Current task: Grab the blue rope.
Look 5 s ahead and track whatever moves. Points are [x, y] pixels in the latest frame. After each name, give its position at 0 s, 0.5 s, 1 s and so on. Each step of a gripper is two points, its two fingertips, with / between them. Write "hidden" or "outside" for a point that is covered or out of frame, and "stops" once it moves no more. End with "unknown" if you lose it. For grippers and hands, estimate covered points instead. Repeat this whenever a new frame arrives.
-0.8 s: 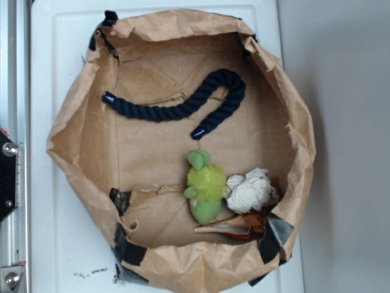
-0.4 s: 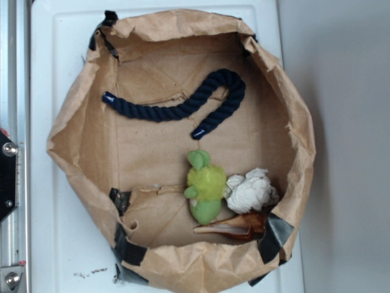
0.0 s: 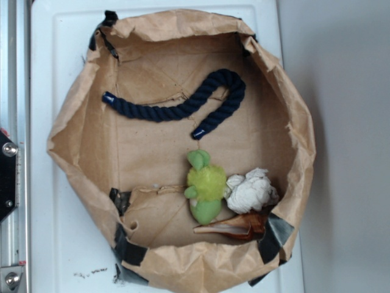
dark blue rope: [186, 104] [186, 104] [186, 104] [186, 104] [186, 104] [186, 104] [194, 103] [200, 103] stops
green plush toy: [205, 186] [205, 186] [205, 186] [205, 186] [205, 186] [205, 186] [210, 183] [215, 176] [214, 178] stops
black robot gripper: outside outside [92, 141]/[92, 84] [139, 134]/[139, 80] [185, 127]/[185, 76] [190, 137]/[191, 94] [203, 136]/[205, 96] [212, 133]/[217, 93] [207, 126]/[210, 86] [181, 110]/[183, 68] [177, 108]/[180, 68]

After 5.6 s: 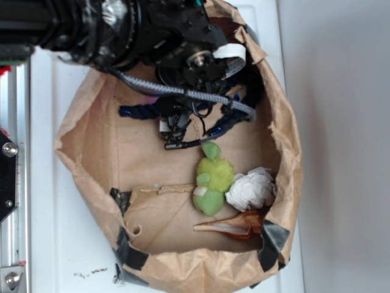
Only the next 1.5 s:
dark blue rope: [201, 103] [201, 102] [190, 108] [178, 124]
black robot gripper: [184, 113]/[186, 76] [183, 108]/[184, 89] [168, 112]/[169, 96] [173, 123]/[173, 106]

